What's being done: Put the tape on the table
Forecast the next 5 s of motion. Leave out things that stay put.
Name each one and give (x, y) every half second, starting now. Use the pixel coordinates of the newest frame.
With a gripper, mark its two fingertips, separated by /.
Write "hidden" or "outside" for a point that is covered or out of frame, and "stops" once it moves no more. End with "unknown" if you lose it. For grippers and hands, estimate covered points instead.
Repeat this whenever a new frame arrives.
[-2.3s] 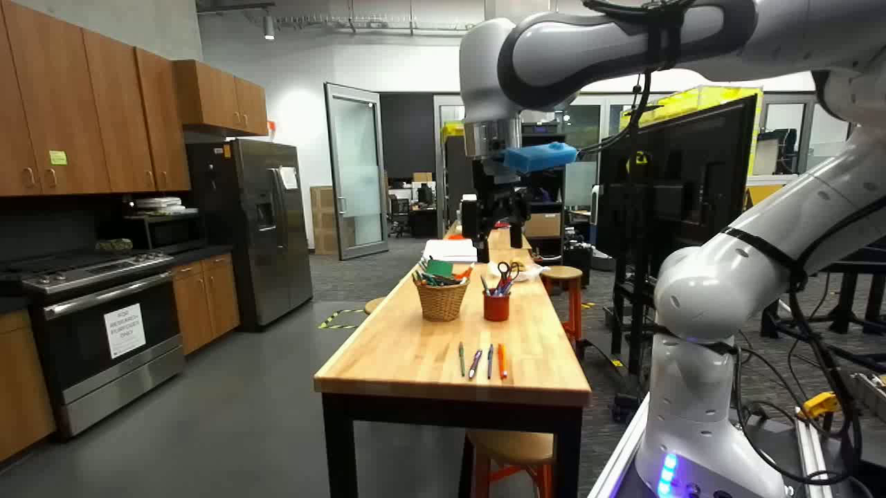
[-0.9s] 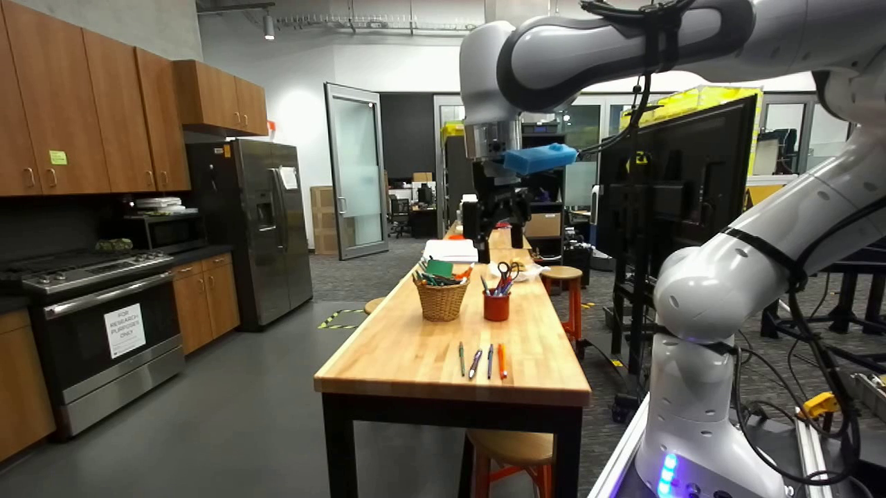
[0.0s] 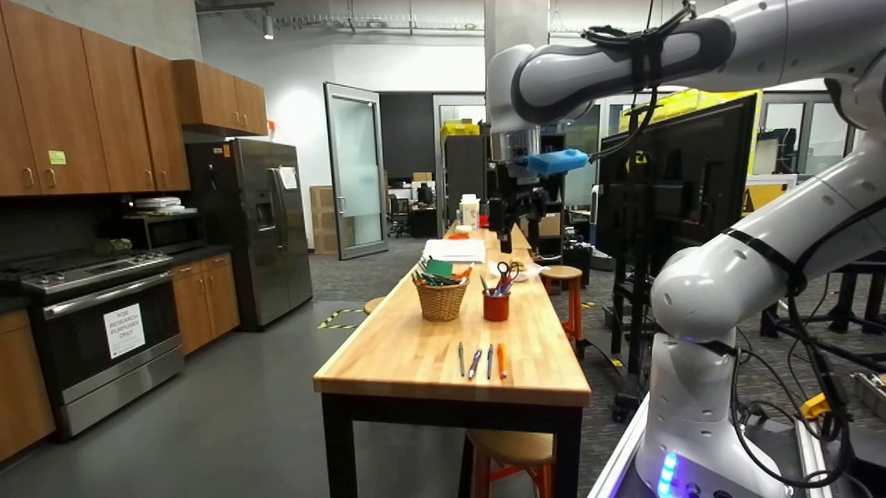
gripper: (532, 244)/(507, 255) (532, 243)/(507, 255) (532, 243)/(507, 255) (532, 243)/(507, 255) (529, 246)/(506, 259) (510, 251)/(490, 267) (489, 257)/(469, 274) (476, 256)/(457, 274) (476, 249)/(457, 265) (478, 244)/(457, 257) (478, 241)/(455, 252)

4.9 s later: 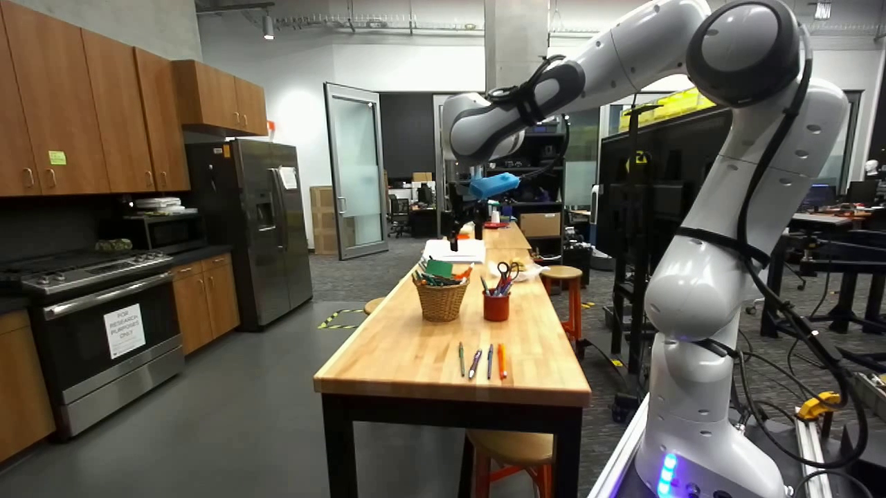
gripper: (478, 241)/(456, 252) (478, 241)/(456, 252) (476, 241)/(454, 252) (465, 241)/(445, 252) (454, 240)/(437, 251) (455, 239)/(442, 249) (450, 239)/(439, 247) (452, 239)/(441, 247) (452, 239)/(441, 247) (454, 244)/(444, 251) (454, 251)/(446, 256)

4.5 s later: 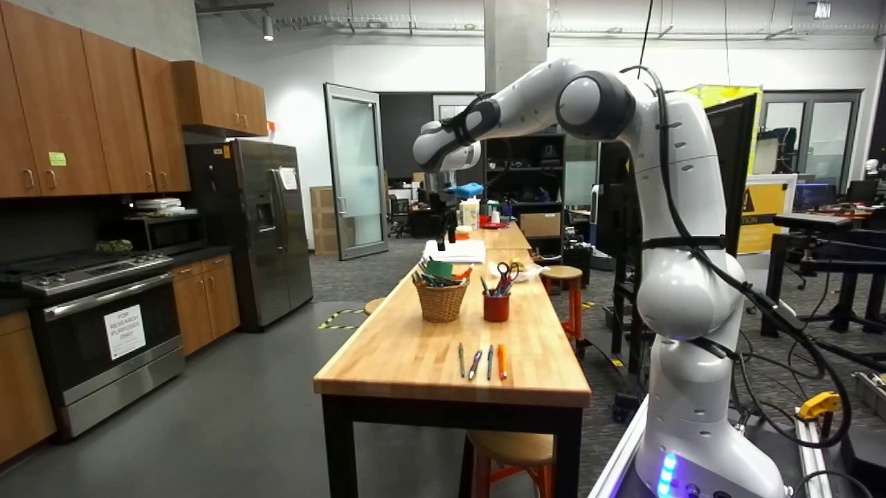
green tape roll: (439, 271) (439, 271) (439, 271) (439, 271) (439, 271) (439, 271) (439, 271) (438, 271) (436, 269) (429, 262) (422, 254)
gripper: (453, 243)/(443, 251) (455, 251)/(446, 256) (450, 257)/(443, 261) (446, 259)/(440, 263) (444, 261)/(438, 265) (444, 262)/(437, 265) (441, 266)/(433, 267) (438, 269)/(433, 270) (435, 268)/(434, 268) (430, 257)/(429, 257) (420, 255)/(420, 255)

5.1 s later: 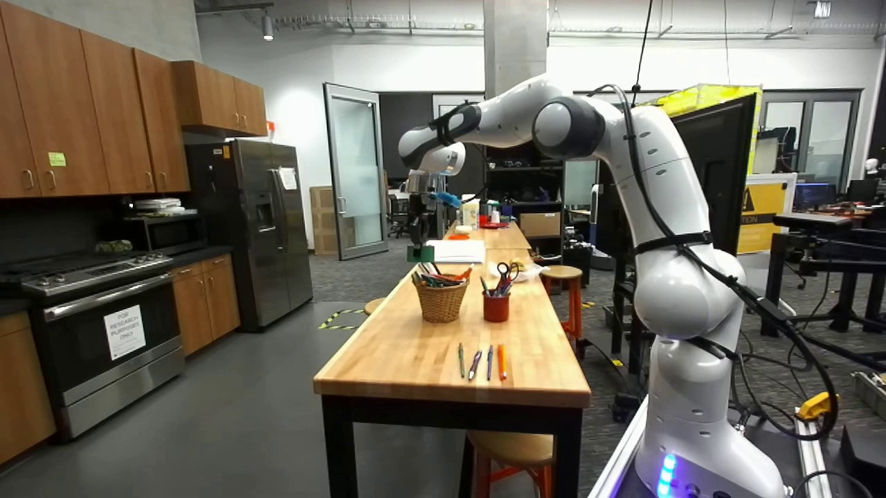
green tape roll: (421, 253) (410, 266) (399, 278) (409, 299) (417, 314) (417, 326) (420, 333) (423, 340) stops
gripper: (419, 256)/(418, 256) (407, 267)/(407, 267) (401, 284)/(401, 285) (411, 304)/(411, 305) (421, 321)/(422, 322) (423, 332)/(423, 332) (428, 339)/(429, 340) (428, 340)/(436, 344) (422, 327)/(436, 336) (430, 303)/(437, 317) (452, 288)/(449, 305)

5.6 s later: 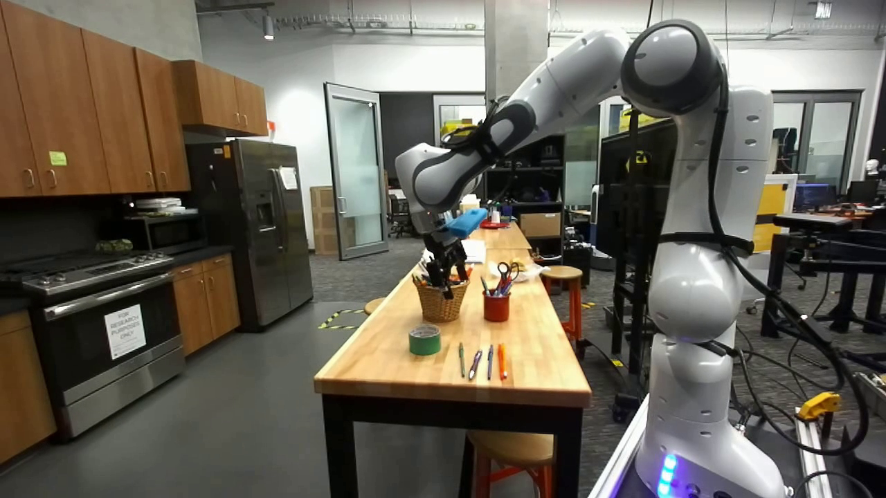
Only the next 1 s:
gripper: (464, 281)/(451, 299) (472, 271)/(455, 288) (485, 265)/(468, 281)

